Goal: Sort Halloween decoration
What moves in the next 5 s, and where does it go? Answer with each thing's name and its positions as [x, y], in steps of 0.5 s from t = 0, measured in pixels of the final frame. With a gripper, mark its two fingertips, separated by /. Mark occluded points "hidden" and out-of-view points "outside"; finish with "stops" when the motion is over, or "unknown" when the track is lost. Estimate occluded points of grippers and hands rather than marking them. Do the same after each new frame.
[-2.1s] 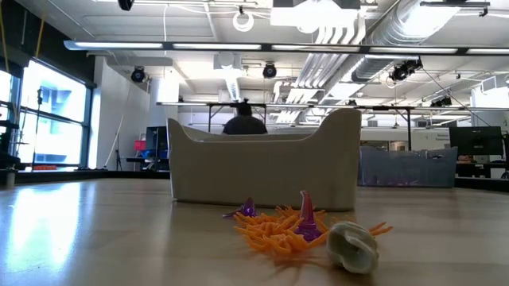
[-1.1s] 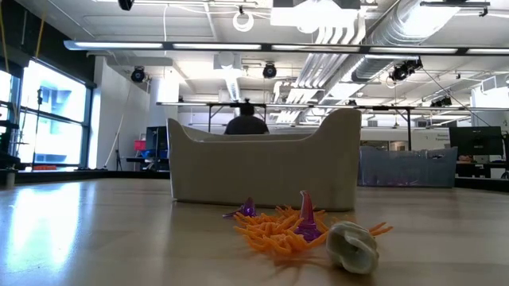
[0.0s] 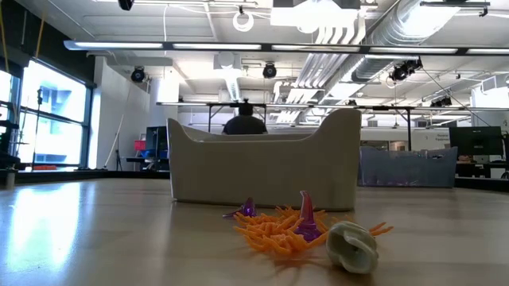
small white skull: hidden hidden hidden hidden hidden [336, 45] [321, 9] [302, 13] [293, 54] [284, 107] hidden
robot's right gripper: outside outside outside outside outside [327, 40]/[328, 44] [319, 8]/[320, 11] [302, 11]/[303, 13] [291, 46]/[292, 48] [279, 119]/[281, 119] [261, 146]/[264, 146]

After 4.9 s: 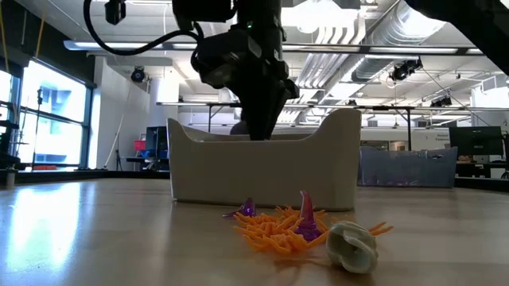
orange plastic spider: [355, 230] [355, 230] [355, 230] [355, 230] [355, 230] [345, 222] [338, 217] [349, 198] [360, 180] hidden hidden
robot's right gripper: [262, 146]/[264, 146] [263, 123]/[273, 127] [269, 5]/[283, 17] [324, 12]/[342, 24] [344, 138]/[373, 141] [361, 234]/[394, 221] [332, 237]/[363, 226] [362, 237]/[364, 236] [385, 141]/[386, 141] outside outside

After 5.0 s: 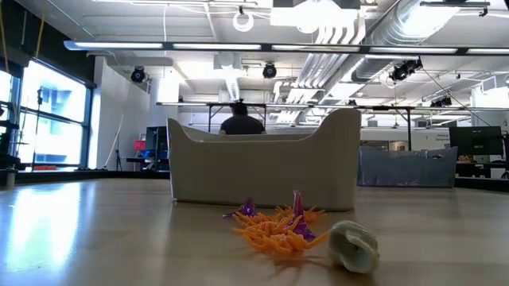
robot's right gripper: outside outside outside outside outside outside outside outside [315, 5]/[323, 16] outside [458, 2]/[442, 14]

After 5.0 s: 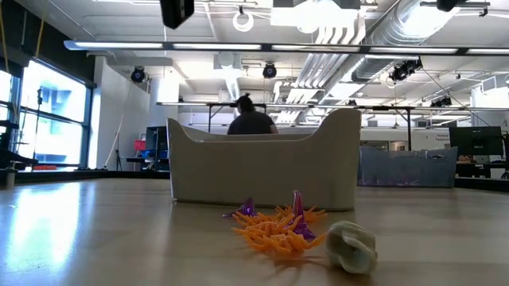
robot's left gripper: outside outside outside outside outside [279, 16]/outside outside outside [216, 2]/outside [196, 33]/[184, 22] [245, 143]/[239, 143]
robot's right gripper: [458, 2]/[442, 14] [482, 15]/[469, 32] [472, 14]/[464, 31] [472, 13]/[465, 31] [473, 13]/[465, 31] [474, 16]/[465, 33] [468, 17]/[460, 34] [479, 15]/[471, 33] [492, 11]/[484, 31] [487, 16]/[482, 34] [485, 19]/[479, 36]

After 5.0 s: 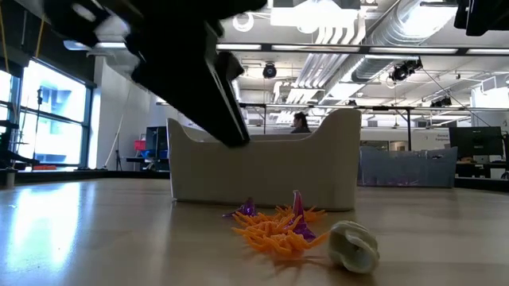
purple witch hat: [245, 211] [245, 211] [255, 211] [267, 209] [270, 208] [270, 208] [270, 208] [281, 206] [298, 207] [298, 207] [282, 204]
orange plastic spider: [300, 215] [300, 215] [300, 215] [304, 216] [305, 216] [305, 216] [305, 216] [310, 216] [316, 216] stops
robot's left gripper: [245, 143]/[239, 143] [231, 199]/[225, 201] [246, 222]/[241, 226] [250, 224]/[249, 226] [251, 214]/[251, 214] [247, 193]/[247, 193] [252, 188]/[251, 191] [276, 201]/[277, 206] [275, 220]/[277, 227] [278, 218]/[279, 220] [267, 210]/[267, 210]
robot's right gripper: [485, 19]/[479, 36] [493, 16]/[486, 35] stops

